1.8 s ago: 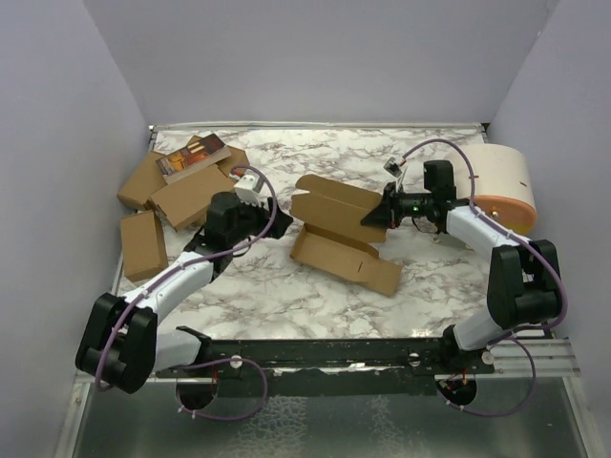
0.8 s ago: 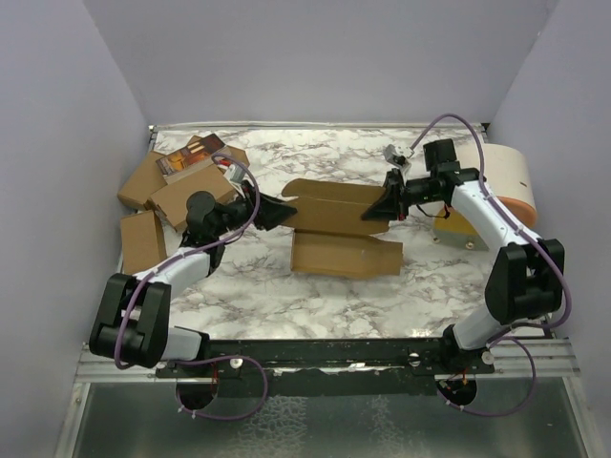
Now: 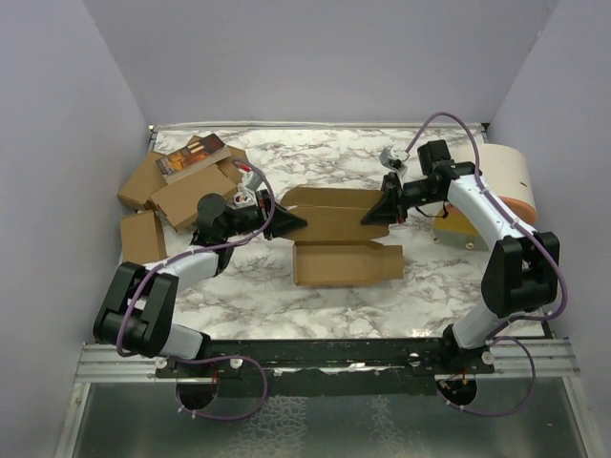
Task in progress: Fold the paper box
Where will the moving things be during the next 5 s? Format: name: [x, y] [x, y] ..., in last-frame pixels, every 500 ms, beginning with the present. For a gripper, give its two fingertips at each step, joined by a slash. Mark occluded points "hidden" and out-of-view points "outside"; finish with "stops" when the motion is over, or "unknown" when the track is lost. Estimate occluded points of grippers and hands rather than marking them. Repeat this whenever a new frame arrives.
brown cardboard box with lid flap: [340, 236] [329, 232] [323, 235] stops
robot's left gripper: [306, 220]/[306, 220] [296, 224]/[296, 224] [292, 231]/[292, 231] stops
robot's right gripper: [361, 221]/[360, 220] [378, 220]/[378, 205] [375, 235]/[379, 219] [364, 214]/[365, 212] [358, 216]/[359, 214] [350, 227]/[350, 225] [345, 234]/[345, 232] [341, 229]/[342, 227] [345, 230]/[346, 228] [367, 246]/[367, 243] [373, 256]/[373, 255]

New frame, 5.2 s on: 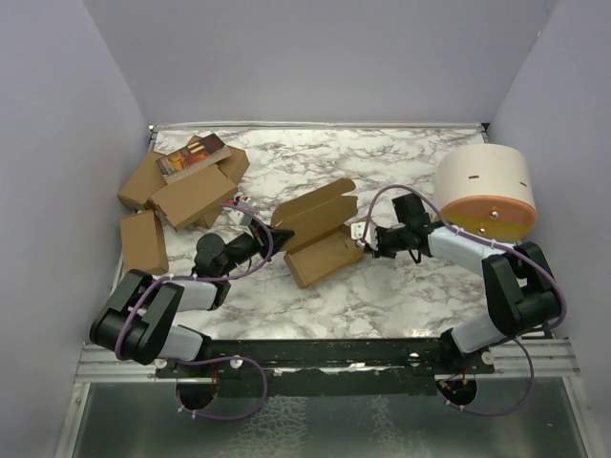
robot's right gripper: [365, 251]/[365, 249] [349, 254]/[349, 252] [367, 237]/[367, 233] [369, 233]/[379, 210] [372, 213]/[382, 188] [371, 216]/[375, 193] [370, 220]/[371, 209] [371, 213]/[371, 212] [371, 221]/[372, 220] [365, 222]/[366, 221] [349, 229]/[350, 227]

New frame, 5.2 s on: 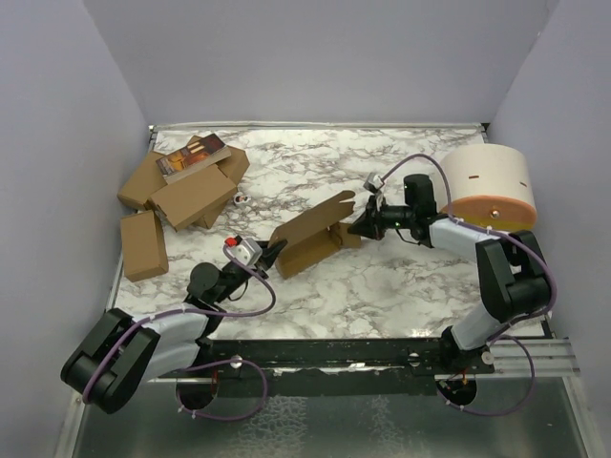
robot's right gripper: [348, 231]/[348, 229] [343, 240]/[345, 231] [338, 238]/[337, 224] [337, 236]/[335, 230] [338, 238]/[336, 238] [338, 238]/[336, 239] [336, 236]/[336, 235] [338, 225]/[339, 223] [336, 228]/[340, 222] [334, 236]/[338, 230] [332, 238]/[335, 233]

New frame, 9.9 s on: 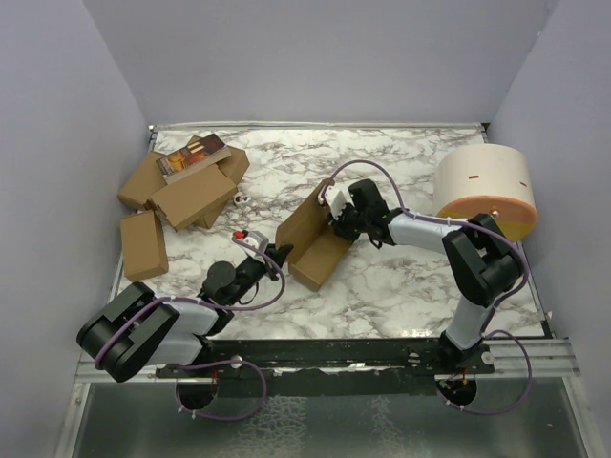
brown cardboard box with lid flap: [313, 237] [314, 239] [315, 239] [319, 245] [323, 247] [322, 244] [326, 242] [331, 241] [334, 235] [340, 229] [338, 227]
robot's left gripper: [293, 244]/[293, 244] [292, 243]/[292, 243] [292, 244]/[292, 244] [297, 248]/[297, 248] [305, 251]/[305, 251] [298, 245]/[298, 245] [301, 243]/[301, 243] [315, 247]/[315, 247] [310, 236]/[311, 236] [301, 220]/[311, 228] [282, 209]/[296, 216]
robot's right gripper: [336, 232]/[337, 230] [338, 229]/[345, 216] [359, 251]/[359, 249] [360, 268]/[359, 266] [357, 259]/[356, 258] [371, 262]/[371, 260] [370, 266]/[369, 264] [363, 253]/[362, 252] [376, 255]/[373, 246] [368, 245]/[366, 230] [366, 241]/[365, 226]

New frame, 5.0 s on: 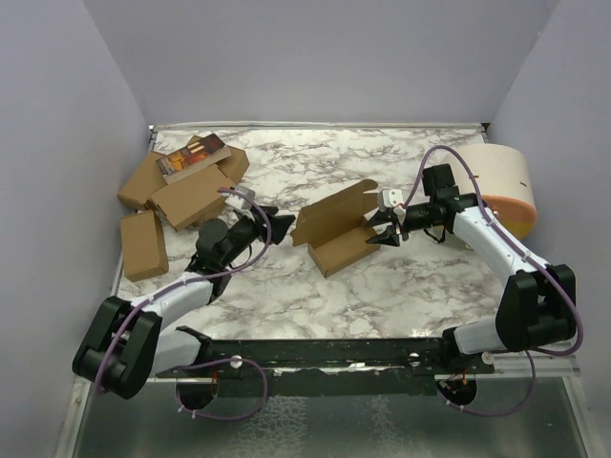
robot's left gripper: [279, 208]/[293, 215] [255, 206]/[273, 206] [245, 204]/[257, 190] [239, 211]/[250, 193] [236, 211]/[246, 196] [239, 213]/[245, 206] [241, 223]/[250, 216] [230, 211]/[244, 201] [230, 209]/[240, 202] [232, 210]/[237, 206] [237, 221]/[242, 218]

